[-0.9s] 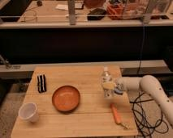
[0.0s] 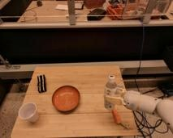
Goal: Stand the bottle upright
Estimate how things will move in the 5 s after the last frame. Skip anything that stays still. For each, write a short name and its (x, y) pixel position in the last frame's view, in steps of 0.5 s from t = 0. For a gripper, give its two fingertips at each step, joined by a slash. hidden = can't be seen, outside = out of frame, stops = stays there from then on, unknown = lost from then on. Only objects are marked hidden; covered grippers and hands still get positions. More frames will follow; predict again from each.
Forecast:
clear plastic water bottle: (110, 94) (99, 90) (98, 88) (97, 89) (96, 89) (93, 87) (90, 89) (90, 92) (90, 95) (89, 96) (89, 97)
robot's right gripper: (109, 93)/(108, 94) (99, 90)/(98, 91) (97, 88)/(97, 89) (96, 89)/(95, 90) (96, 88)/(95, 89) (94, 88)/(93, 89) (90, 90)/(89, 91) (89, 92)/(89, 93) (89, 94)/(88, 96) (89, 96)/(88, 97) (89, 97)/(88, 98)

